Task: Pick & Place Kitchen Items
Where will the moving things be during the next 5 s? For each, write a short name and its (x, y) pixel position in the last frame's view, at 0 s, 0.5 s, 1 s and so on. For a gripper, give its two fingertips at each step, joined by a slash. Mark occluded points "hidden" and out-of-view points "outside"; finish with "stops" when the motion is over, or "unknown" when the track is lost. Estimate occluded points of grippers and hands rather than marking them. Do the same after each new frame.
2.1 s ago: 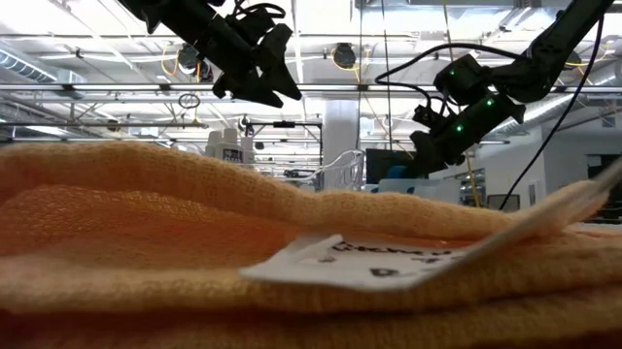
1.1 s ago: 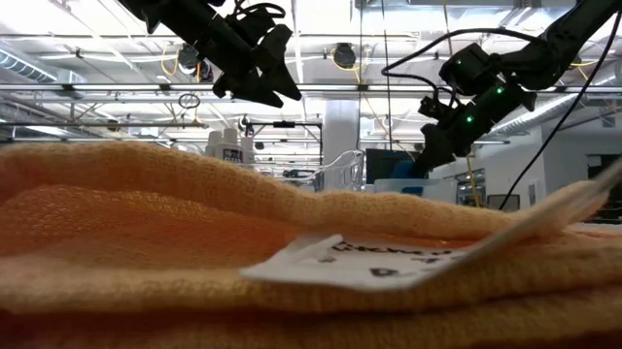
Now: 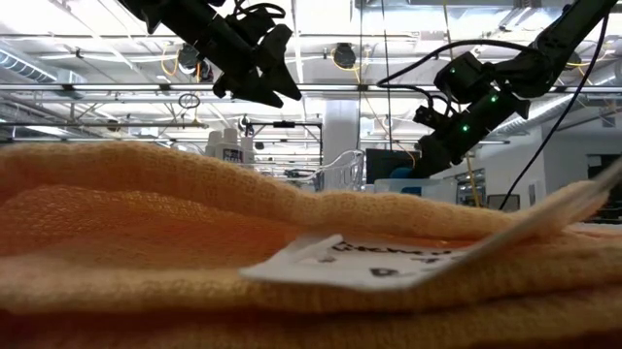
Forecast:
clear plastic organizer: (313, 183) (313, 183) (313, 183) (313, 183) (313, 183) (313, 183) (313, 183) (296, 183) (304, 184) (309, 184) (309, 184)
robot's left gripper: (284, 104)/(301, 97) (283, 104)/(301, 97) (283, 104)/(301, 97) (283, 105)/(301, 97) (298, 100)/(311, 88) (224, 149)/(217, 134) (144, 146)/(150, 149) (183, 179)/(186, 181) (220, 168)/(222, 169) (245, 105)/(247, 104) (313, 100)/(313, 100)
robot's right gripper: (405, 181)/(405, 181) (406, 182)/(406, 182) (407, 180)/(411, 176) (391, 167)/(400, 160) (380, 147)/(388, 142) stops

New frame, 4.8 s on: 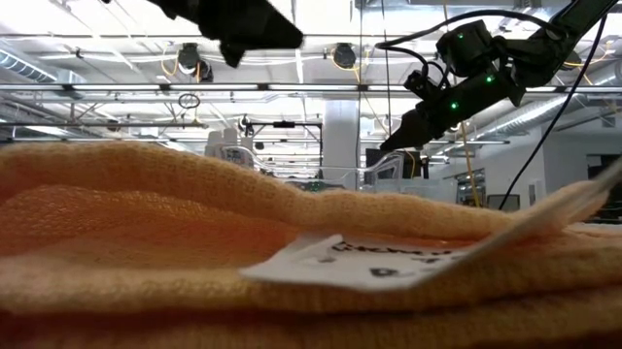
blue sponge: hidden hidden hidden hidden hidden hidden hidden hidden (347, 170) (334, 126) (321, 104)
robot's left gripper: (304, 40)/(304, 37) (329, 165)/(329, 157) (296, 201)/(279, 202) (306, 201)/(285, 211) (303, 214)/(274, 231) (329, 213)/(301, 236) (328, 228)/(312, 239) (321, 224)/(320, 225) (324, 165)/(324, 165) (333, 65)/(333, 65) (315, 89)/(315, 89)
robot's right gripper: (380, 149)/(389, 144) (381, 150)/(389, 145) (380, 147)/(388, 142) (379, 147)/(387, 141) (379, 146)/(387, 141) (378, 145)/(387, 140) (378, 145)/(387, 140) (378, 145)/(387, 140) (377, 145)/(386, 139) (378, 135)/(384, 129) (387, 115)/(382, 102)

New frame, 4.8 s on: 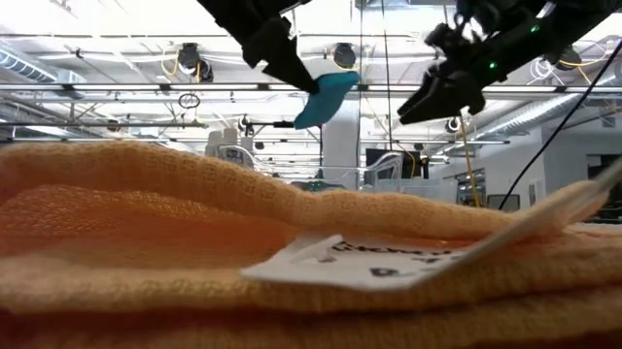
blue sponge: (326, 100) (315, 110) (322, 126) (326, 120) (355, 111) (395, 136) (404, 167) (400, 177) stops
robot's left gripper: (319, 88)/(319, 88) (310, 98)/(310, 98) (315, 114)/(315, 114) (321, 111)/(322, 111) (306, 65)/(312, 64) (290, 92)/(298, 91) (291, 98)/(298, 98) stops
robot's right gripper: (398, 124)/(396, 117) (356, 105)/(356, 80) (336, 127)/(335, 99) (335, 119)/(335, 116) (354, 96)/(354, 96) (402, 128)/(402, 128) (404, 155)/(404, 155) (401, 168)/(401, 168) (396, 171)/(398, 166) (396, 174)/(401, 166) (407, 169)/(413, 164)

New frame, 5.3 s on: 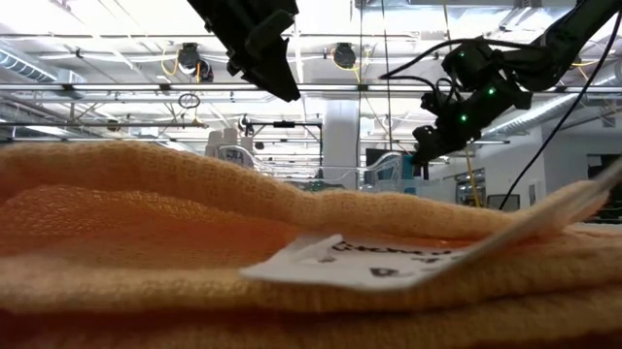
blue sponge: (396, 178) (390, 180) (388, 180) (388, 180) (387, 180) (385, 180) (384, 180) (381, 181) (380, 181) (386, 182) (393, 183)
robot's right gripper: (410, 163)/(419, 159) (407, 155)/(417, 152) (403, 144)/(413, 142) (381, 148)/(389, 155) (388, 167)/(401, 176) (378, 169)/(387, 178) (379, 173)/(386, 178) (378, 176)/(383, 178) (378, 175)/(378, 175) (392, 147)/(392, 147) (398, 139)/(398, 139)

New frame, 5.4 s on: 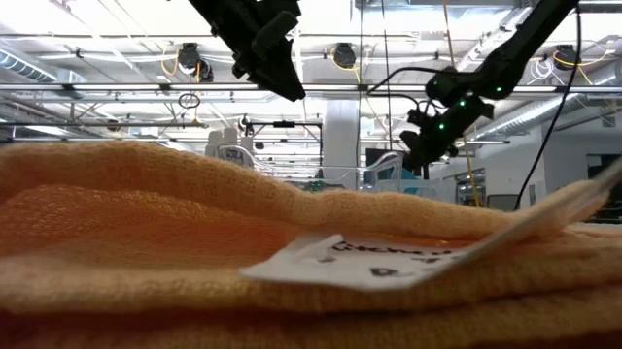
blue sponge: (398, 183) (401, 184) (403, 184) (406, 189) (409, 195) stops
blue sponge: hidden hidden hidden hidden hidden hidden hidden hidden hidden (253, 119) (268, 122)
robot's left gripper: (298, 99)/(304, 97) (298, 99)/(305, 97) (299, 99)/(305, 96) (299, 99)/(305, 96) (298, 99)/(305, 96) (246, 125)/(233, 113) (192, 203)/(139, 184) (164, 274)/(104, 270) (156, 236)/(153, 236) (243, 92)/(243, 92) (287, 107)/(287, 107)
robot's right gripper: (402, 168)/(402, 168) (408, 168)/(408, 168) (407, 151)/(407, 151) (406, 185)/(406, 185) (402, 190)/(402, 190) (391, 153)/(391, 153) (380, 133)/(380, 133) (377, 123)/(377, 123) (378, 118)/(378, 118) (391, 75)/(391, 75) (382, 99)/(380, 102)

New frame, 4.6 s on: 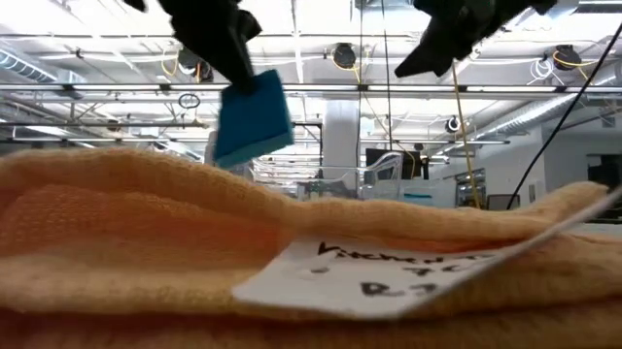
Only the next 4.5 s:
blue sponge: (253, 119) (272, 122) (292, 125) (310, 127) (322, 123) (334, 118) (362, 141) (389, 164) (400, 176) (400, 181)
robot's left gripper: (256, 92)/(256, 92) (290, 108)/(290, 109) (300, 108)/(300, 108) (303, 103)/(303, 103) (311, 95)/(311, 95) (285, 49)/(286, 42) (274, 76)/(276, 71) (275, 74)/(277, 68) stops
robot's right gripper: (393, 77)/(393, 77) (375, 97)/(372, 105) (328, 99)/(329, 114) (306, 109)/(308, 122) (311, 116)/(311, 117) (332, 108)/(332, 108) (371, 119)/(371, 119) (392, 145)/(392, 145) (399, 164)/(399, 164) (397, 172)/(401, 171)

